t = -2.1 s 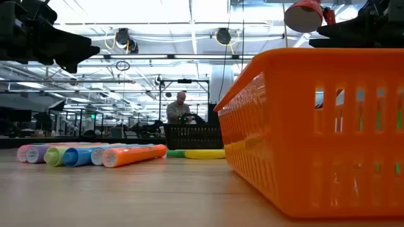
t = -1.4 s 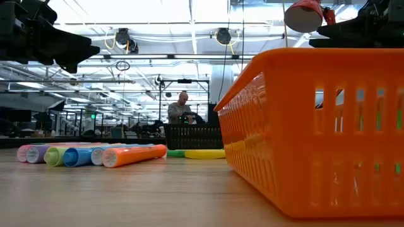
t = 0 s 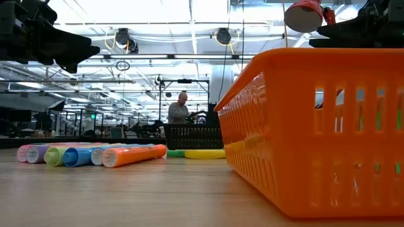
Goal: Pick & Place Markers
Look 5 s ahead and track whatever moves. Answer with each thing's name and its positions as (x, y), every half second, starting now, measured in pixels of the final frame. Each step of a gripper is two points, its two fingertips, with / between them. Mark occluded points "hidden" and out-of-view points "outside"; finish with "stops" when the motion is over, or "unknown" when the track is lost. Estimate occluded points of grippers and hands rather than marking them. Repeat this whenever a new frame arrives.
robot's right gripper: (315, 45)/(309, 54) (315, 45)/(309, 54) (315, 45)/(309, 54) (315, 45)/(309, 54) (315, 45)/(309, 54) (315, 45)/(309, 54) (315, 45)/(309, 54) (315, 45)/(309, 54) (315, 45)/(309, 54) (315, 45)/(309, 54) (314, 40)/(310, 45)

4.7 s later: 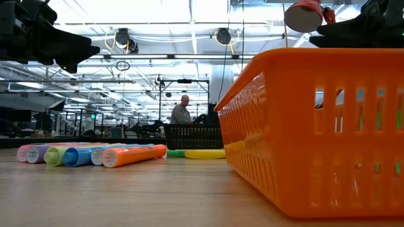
robot's right gripper: (314, 44)/(309, 50) (316, 30)/(310, 43) (317, 26)/(311, 41) outside/(293, 15) (317, 97)/(322, 98) (362, 137)/(369, 133) (375, 150)/(382, 147) (366, 149)/(372, 147) (371, 163)/(375, 161) (379, 164)/(381, 162) (372, 158)/(372, 158)

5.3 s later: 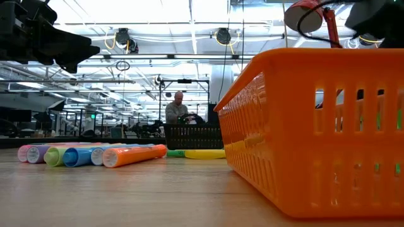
robot's right gripper: (341, 129)/(341, 129) (293, 89)/(293, 89) (269, 89)/(269, 90) (265, 99)/(266, 100) (264, 98)/(267, 101) (268, 62)/(268, 64) (333, 109)/(333, 108) (355, 138)/(353, 135) (370, 161)/(368, 157) (375, 165)/(373, 162) (376, 164)/(376, 164)

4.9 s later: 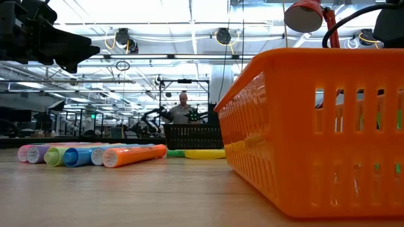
robot's right gripper: (376, 164)/(375, 164) (375, 157)/(374, 157) (318, 99)/(318, 99) (260, 66)/(260, 66) (253, 87)/(254, 88) (256, 101)/(257, 101) (255, 100)/(258, 102) (250, 87)/(252, 88) (288, 73)/(282, 77) (351, 127)/(350, 126) (366, 147)/(365, 145)

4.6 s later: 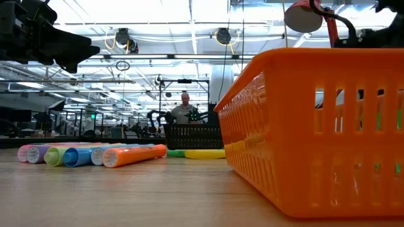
robot's right gripper: (354, 131)/(353, 130) (366, 149)/(365, 148) (376, 164)/(375, 162) (383, 171)/(384, 170) (371, 163)/(371, 163) (328, 123)/(328, 123) (281, 67)/(281, 67) (264, 71)/(264, 71) (253, 75)/(254, 75) (253, 90)/(254, 90) (252, 95)/(253, 95)

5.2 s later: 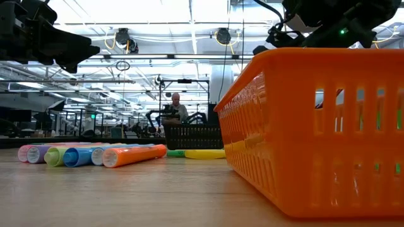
robot's right gripper: (252, 94)/(254, 95) (247, 89)/(249, 89) (273, 42)/(269, 46) (330, 106)/(324, 107) (362, 137)/(359, 135) (398, 165)/(395, 162) (401, 162)/(400, 161) (376, 151)/(376, 151) (333, 111)/(332, 112) (282, 77)/(283, 78) (253, 85)/(253, 85)

